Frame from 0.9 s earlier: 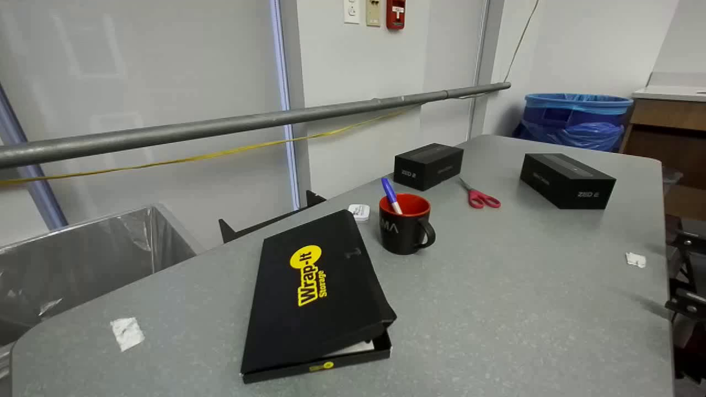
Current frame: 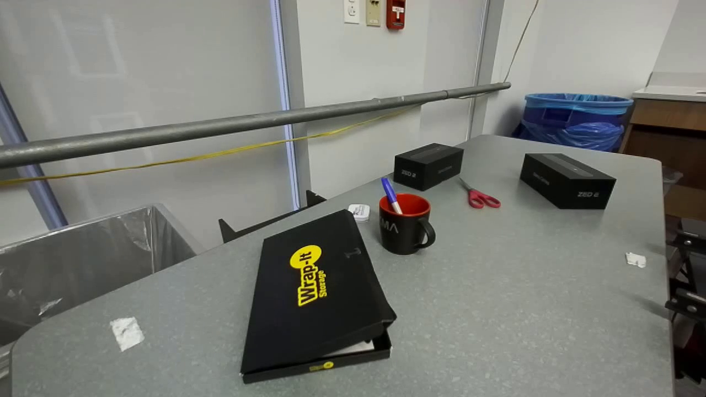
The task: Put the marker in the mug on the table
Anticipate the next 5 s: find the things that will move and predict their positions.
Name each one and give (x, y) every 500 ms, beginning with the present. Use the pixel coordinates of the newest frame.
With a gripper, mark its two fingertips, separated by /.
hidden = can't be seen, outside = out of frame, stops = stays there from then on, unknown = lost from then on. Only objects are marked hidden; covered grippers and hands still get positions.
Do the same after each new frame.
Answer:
white marker with blue cap: (398, 210) (398, 210) (398, 210) (398, 210) (398, 210) (398, 210) (398, 210) (398, 210) (397, 207) (392, 197) (410, 160)
gripper: outside (515, 62)/(484, 59) (510, 68)/(478, 65) (452, 134)/(421, 139) (425, 152)/(394, 157) (426, 162)/(395, 169) (410, 175)/(379, 184) (400, 180)/(373, 189) (387, 184)/(377, 187) (380, 180)/(376, 182) (385, 121)/(381, 122)

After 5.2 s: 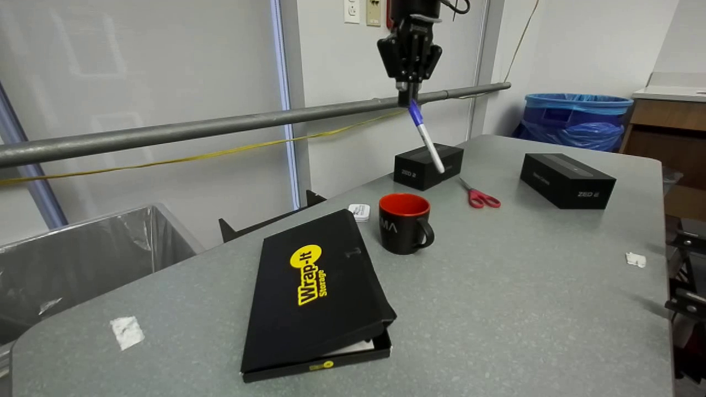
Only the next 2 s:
white marker with blue cap: (426, 136) (481, 188) (471, 212) (464, 220) (464, 222)
gripper: (410, 107)/(405, 107) (461, 163)/(457, 165) (452, 196)/(448, 198) (445, 190)/(429, 196) (443, 176)/(413, 185)

